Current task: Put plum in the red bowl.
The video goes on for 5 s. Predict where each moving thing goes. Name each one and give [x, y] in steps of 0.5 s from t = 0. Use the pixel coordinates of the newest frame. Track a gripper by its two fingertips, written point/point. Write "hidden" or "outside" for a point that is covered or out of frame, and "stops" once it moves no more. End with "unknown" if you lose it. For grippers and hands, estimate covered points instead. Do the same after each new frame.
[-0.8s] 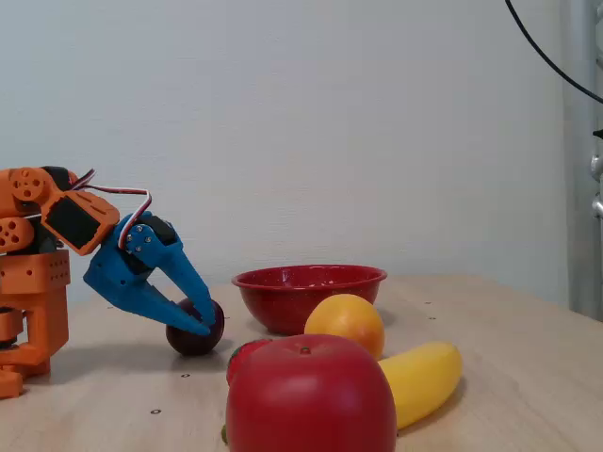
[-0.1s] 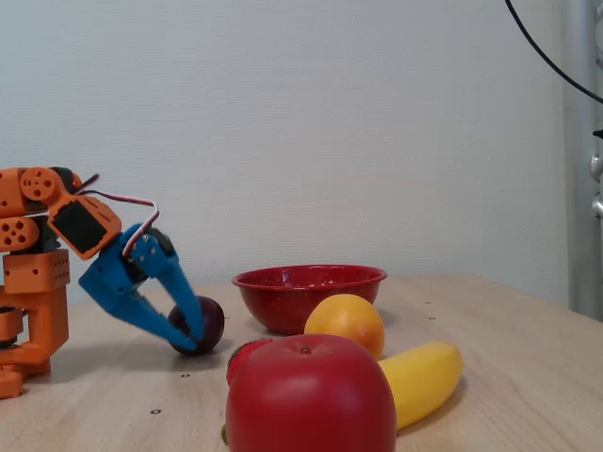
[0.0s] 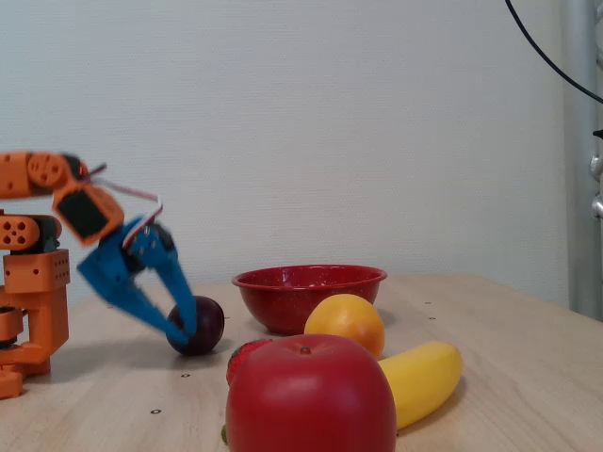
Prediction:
blue robot gripper: [186, 342]/[192, 333] [182, 270]/[190, 264] [169, 265]/[218, 253] [154, 281]/[243, 248] [153, 305]/[256, 273] [156, 322]/[261, 296] [157, 335]/[264, 314] [162, 340]/[270, 320] [169, 339]/[274, 317] [169, 339]/[269, 323] [169, 339]/[259, 331]

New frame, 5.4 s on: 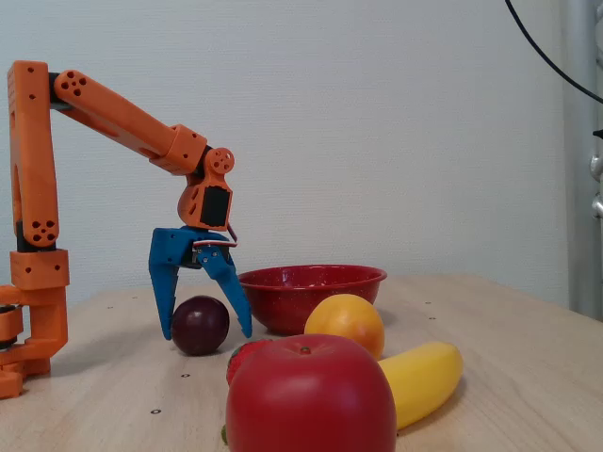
dark purple plum: [200, 326] [199, 326] [200, 295] [224, 236] [273, 204] [302, 237] [319, 278] [317, 297] [302, 301] stops
blue robot gripper: [169, 339]/[249, 336] [169, 339]/[239, 340] [170, 309]/[236, 310] [198, 255]/[258, 242] [257, 231]/[303, 195] [287, 257]/[324, 213] [290, 274]/[332, 224] [280, 254]/[310, 218] [261, 209]/[267, 200] [237, 271]/[241, 261] [250, 269]/[252, 259]

